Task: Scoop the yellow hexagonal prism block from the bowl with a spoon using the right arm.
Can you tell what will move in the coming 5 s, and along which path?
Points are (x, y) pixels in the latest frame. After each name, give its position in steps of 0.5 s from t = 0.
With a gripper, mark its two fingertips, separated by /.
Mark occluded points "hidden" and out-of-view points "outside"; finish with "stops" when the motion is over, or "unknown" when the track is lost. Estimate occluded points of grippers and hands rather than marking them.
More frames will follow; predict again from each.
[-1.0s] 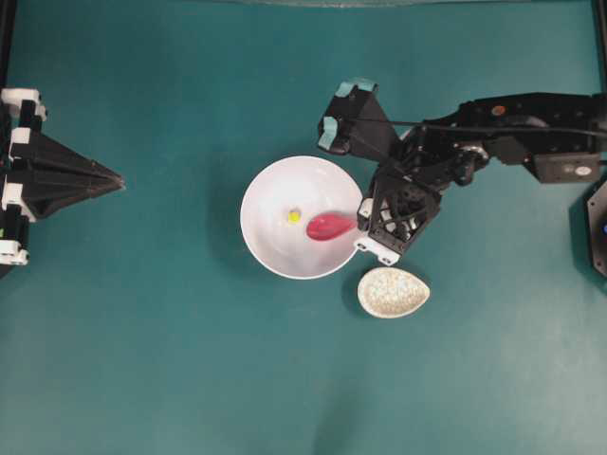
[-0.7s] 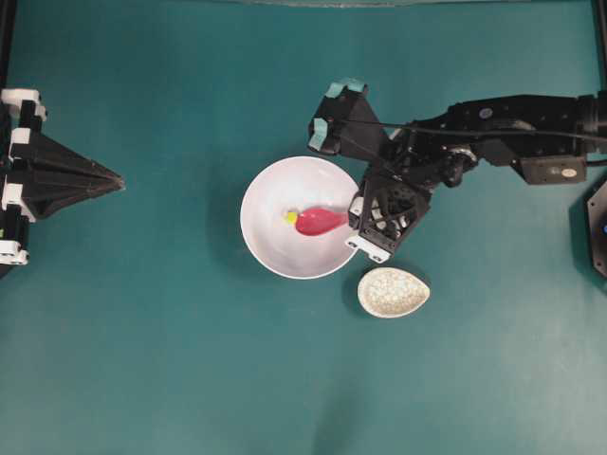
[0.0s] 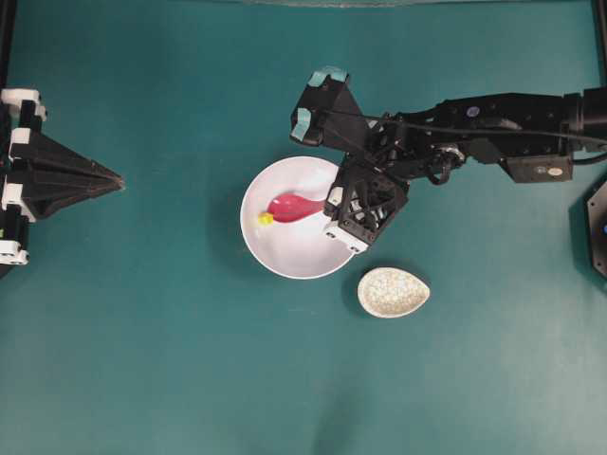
red spoon: (308, 206) (311, 203) (335, 199) (364, 209) (359, 222) (354, 227) (348, 228) (331, 222) (312, 212) (300, 208) (309, 207)
yellow hexagonal block: (266, 219) (300, 227) (315, 223) (315, 223) (315, 223) (315, 223) (315, 223) (297, 215) (275, 207) (266, 204) (273, 203)
robot's right gripper: (326, 217)/(338, 191) (318, 212)/(329, 186) (355, 211)/(367, 184) (384, 222)/(401, 197) (381, 235)/(398, 210) (377, 240)/(394, 216) (371, 242)/(388, 219) (352, 238)/(369, 215) (328, 224)/(345, 202) (312, 217)/(328, 195) (320, 219)/(336, 198)

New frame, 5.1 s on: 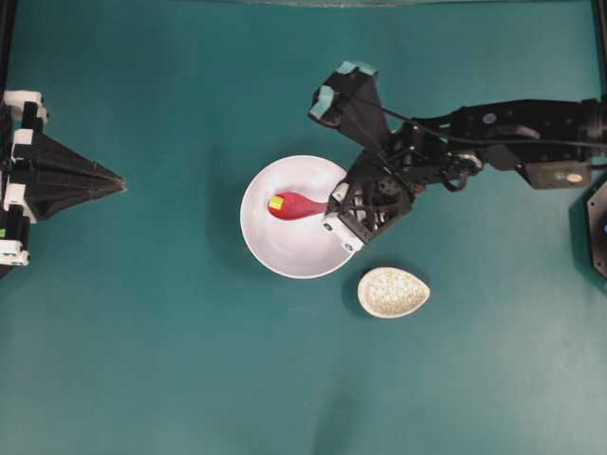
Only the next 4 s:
red spoon: (314, 207) (320, 207) (329, 208) (334, 205) (336, 202) stops
yellow hexagonal block: (276, 202) (281, 200) (289, 201) (292, 198) stops
robot's right gripper: (324, 218)/(340, 197) (335, 221)/(350, 201) (347, 224)/(360, 204) (357, 222)/(368, 200) (361, 219)/(371, 195) stops

